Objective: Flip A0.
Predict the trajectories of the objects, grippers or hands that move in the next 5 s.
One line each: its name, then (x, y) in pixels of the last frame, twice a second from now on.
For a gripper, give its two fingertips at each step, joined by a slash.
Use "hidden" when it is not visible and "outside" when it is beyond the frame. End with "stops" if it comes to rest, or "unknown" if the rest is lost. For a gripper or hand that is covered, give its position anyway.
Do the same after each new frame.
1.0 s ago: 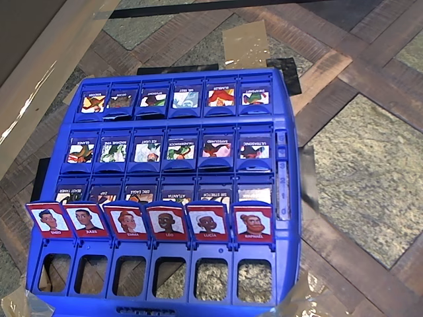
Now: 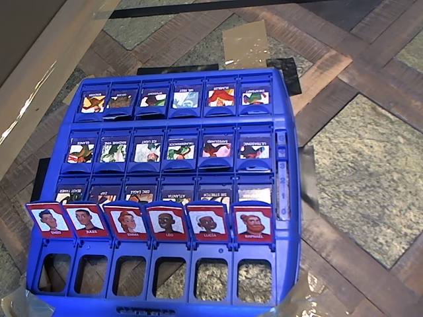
blue flip tile with Enzo card: (50, 221) (50, 221) (51, 233) (51, 254) (52, 266) stops
red robot gripper: outside (44, 152)/(40, 156) (46, 169)/(43, 172) (51, 197)/(47, 200) (54, 213)/(50, 217) outside outside outside outside outside outside

